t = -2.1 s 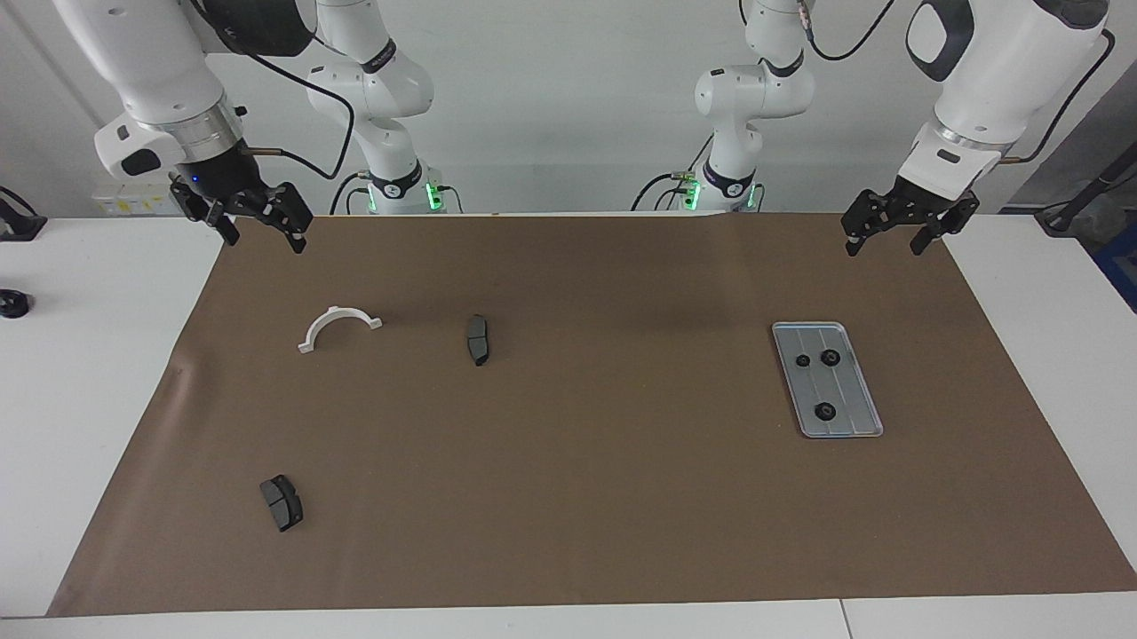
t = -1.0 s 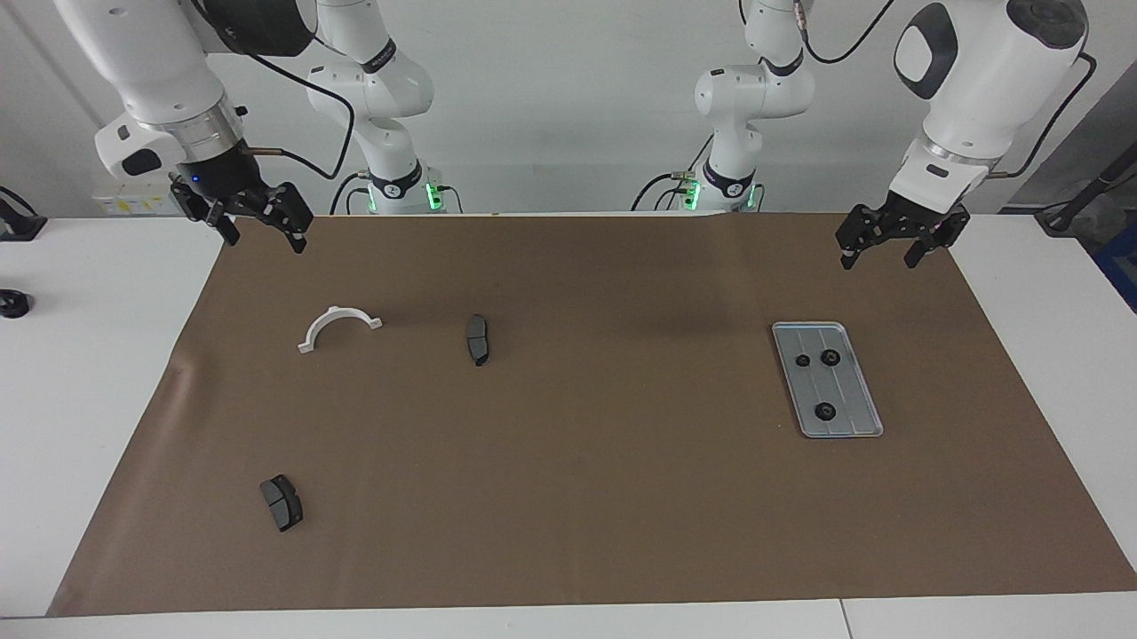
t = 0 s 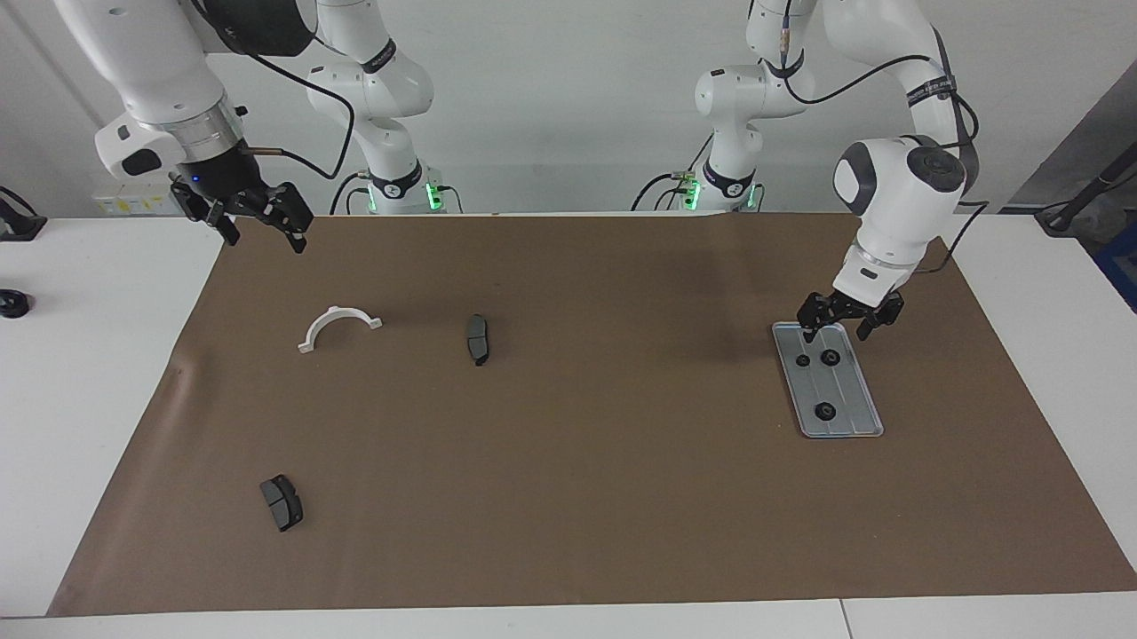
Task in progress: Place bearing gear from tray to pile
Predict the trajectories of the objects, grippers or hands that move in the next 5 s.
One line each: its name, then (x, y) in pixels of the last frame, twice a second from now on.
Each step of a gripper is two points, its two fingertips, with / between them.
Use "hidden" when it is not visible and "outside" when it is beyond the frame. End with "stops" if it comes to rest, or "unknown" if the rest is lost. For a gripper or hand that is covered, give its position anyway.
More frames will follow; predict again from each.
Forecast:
small black bearing gear: (803, 360) (803, 360) (803, 360) (803, 360) (803, 360) (804, 360) (793, 356) (703, 353) (618, 365) (593, 387) (593, 387)
robot's left gripper: (810, 339)/(860, 336) (797, 362)/(842, 360) (796, 368)/(831, 366) (794, 365)/(823, 364) (793, 365)/(820, 363) (800, 366)/(812, 365) (799, 362)/(811, 361) (696, 353)/(708, 352) (605, 370)/(618, 369) (580, 388)/(608, 388) (643, 385)/(694, 381)
robot's right gripper: (236, 240)/(298, 247) (236, 240)/(298, 247) (236, 240)/(298, 247) (236, 240)/(298, 247) (236, 240)/(298, 247) (236, 240)/(298, 247) (236, 240)/(298, 247) (236, 240)/(298, 247) (235, 242)/(298, 248) (248, 262)/(313, 262) (330, 344)/(392, 338)

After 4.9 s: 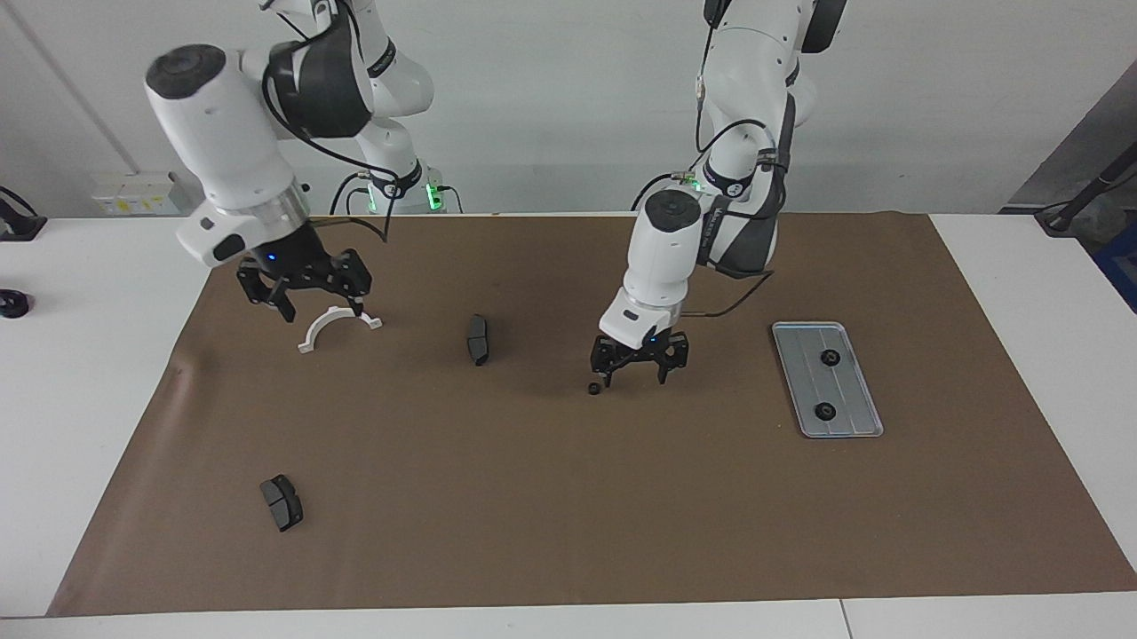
small black bearing gear: (593, 387) (593, 387) (593, 387) (593, 387) (593, 387) (593, 387) (593, 387) (591, 387) (567, 392) (436, 425) (384, 449)
black bearing gear: (824, 412) (824, 412) (824, 412) (824, 412) (824, 412) (828, 412) (832, 409) (810, 406) (746, 424) (671, 440) (641, 440)
robot's left gripper: (616, 385)/(666, 381) (749, 397)/(802, 394) (812, 408)/(864, 404) (812, 416)/(858, 412) (812, 419)/(845, 416) (820, 420)/(837, 419) (842, 413)/(860, 411) (805, 411)/(825, 411) (740, 433)/(759, 433) (655, 448)/(675, 448) (618, 450)/(638, 450)
robot's right gripper: (297, 320)/(360, 315) (480, 376)/(534, 372) (567, 397)/(617, 395) (571, 395)/(616, 392) (578, 389)/(608, 387) (581, 388)/(605, 386) (582, 388)/(605, 385) (587, 388)/(599, 387) (574, 390)/(587, 389) (426, 424)/(440, 423) (356, 459)/(370, 457)

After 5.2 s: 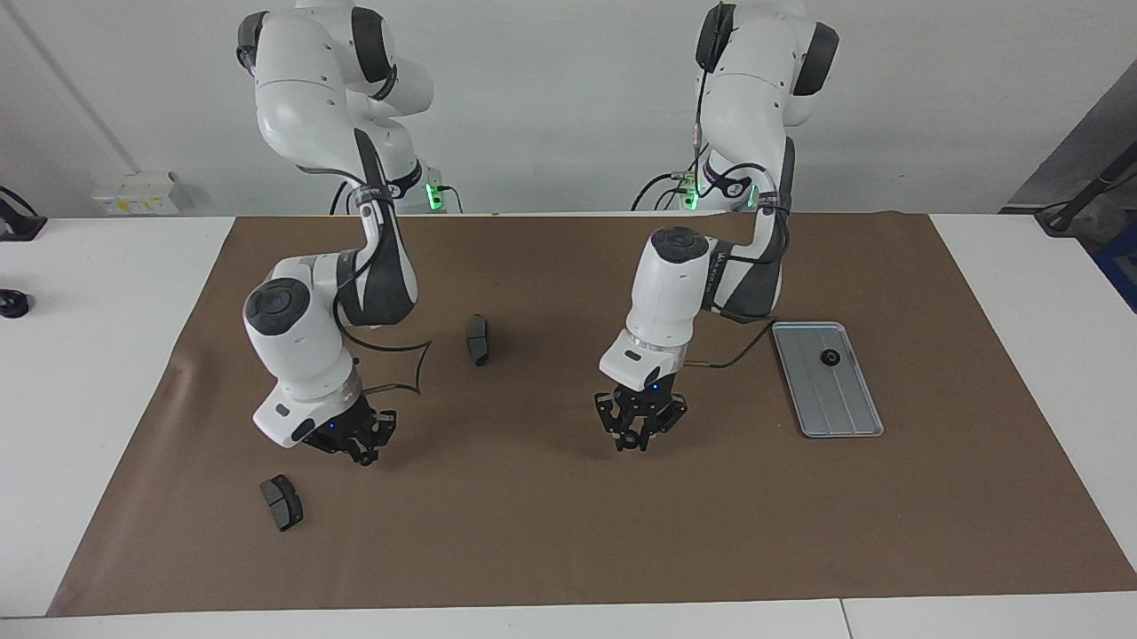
black bearing gear: (631, 440) (604, 437) (606, 447) (606, 447) (606, 447) (606, 447) (605, 448) (604, 449) (604, 449) (595, 450) (546, 443)
robot's left gripper: (615, 452)/(634, 452) (594, 445)/(612, 445) (603, 452)/(654, 450) (689, 426)/(741, 422) (786, 377)/(840, 375) (843, 361)/(896, 359) (831, 357)/(877, 354) (821, 358)/(857, 356) (819, 359)/(850, 358) stops
robot's right gripper: (353, 459)/(367, 456) (351, 462)/(373, 458) (348, 452)/(403, 445) (451, 431)/(505, 430) (543, 435)/(595, 432) (570, 441)/(620, 434) (577, 444)/(613, 439) (591, 449)/(620, 443) (594, 450)/(621, 445) (594, 451)/(612, 448) (512, 439)/(532, 436)

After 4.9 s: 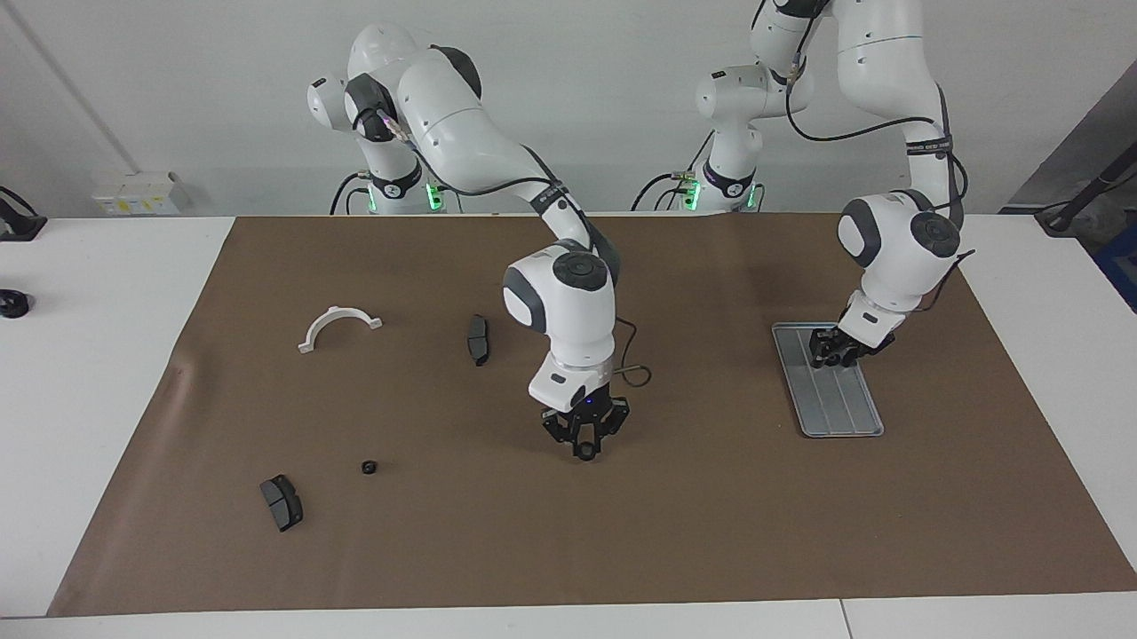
black bearing gear: (585, 451) (395, 410) (341, 406) stops
black bearing gear: (830, 357) (828, 358) (830, 357) (815, 369) (710, 399) (652, 423) (623, 438) (609, 440) stops
robot's left gripper: (819, 365)/(846, 363) (822, 364)/(846, 362) (827, 361)/(843, 360) (809, 374)/(828, 374) (704, 404)/(723, 404) (637, 434)/(657, 433) (614, 446)/(633, 447) (596, 444)/(626, 446) (623, 440)/(675, 439) (723, 377)/(778, 378) (807, 322)/(867, 325)
robot's right gripper: (538, 444)/(558, 442) (388, 410)/(409, 405) (331, 409)/(350, 403) (329, 408)/(361, 397) (367, 390)/(422, 382) (406, 394)/(461, 387) (412, 401)/(468, 395) (428, 416)/(483, 412) (455, 417)/(509, 414) (541, 439)/(594, 434) (573, 440)/(622, 431)

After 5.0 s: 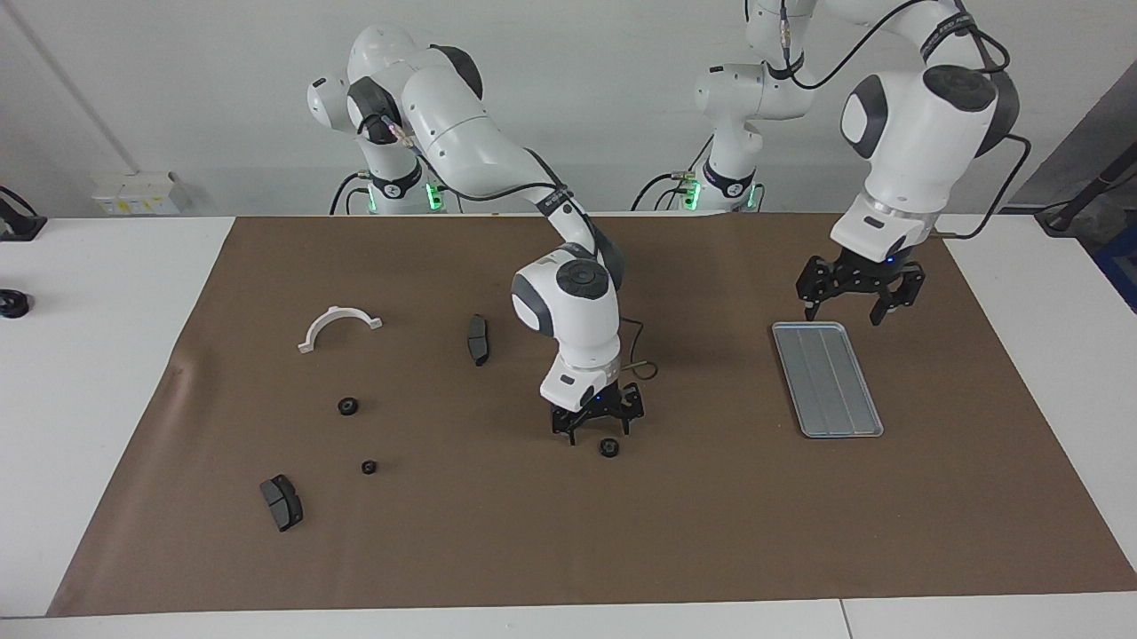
black bearing gear: (609, 447) (609, 447) (609, 447) (602, 451) (543, 446) (444, 408) (404, 390) stops
robot's left gripper: (813, 317)/(874, 320) (858, 268)/(923, 268) (864, 257)/(925, 256) (873, 255)/(934, 253) stops
robot's right gripper: (573, 441)/(622, 432) (579, 447)/(626, 436) (587, 450)/(617, 443) (592, 451)/(610, 446) (537, 447)/(557, 445) (428, 405)/(449, 401) (395, 390)/(415, 385) (376, 386)/(395, 382) (381, 385)/(399, 382) (374, 385)/(408, 379) (350, 372)/(404, 366)

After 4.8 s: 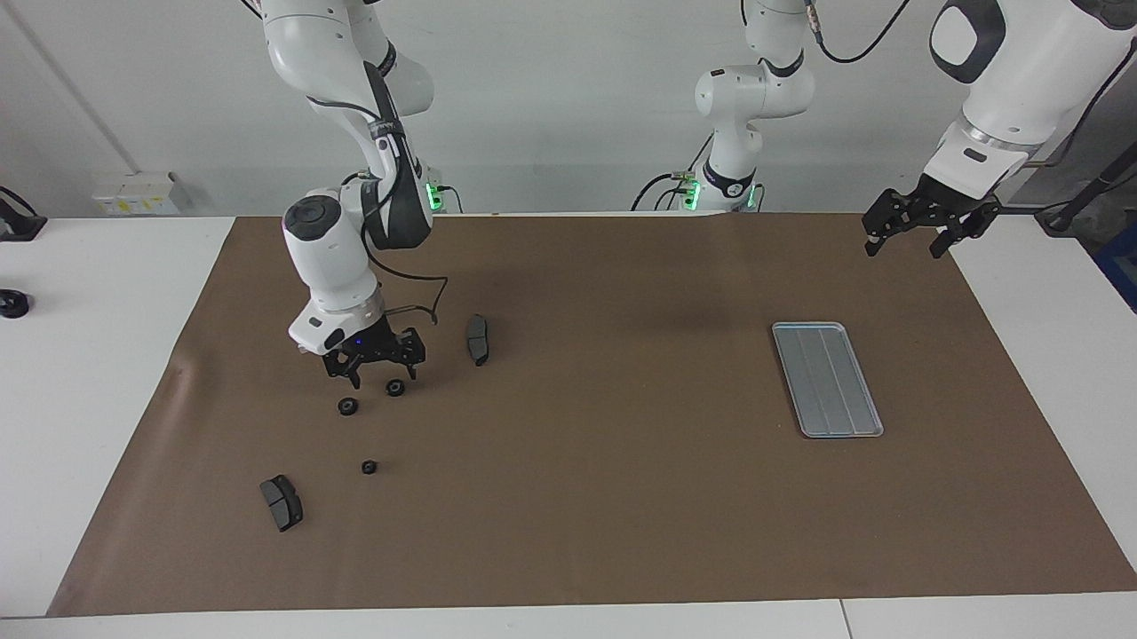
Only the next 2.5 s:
robot's right gripper: (360, 386)/(411, 377) (328, 342)/(387, 338) (263, 261)/(327, 264) (251, 237)/(315, 241) stops

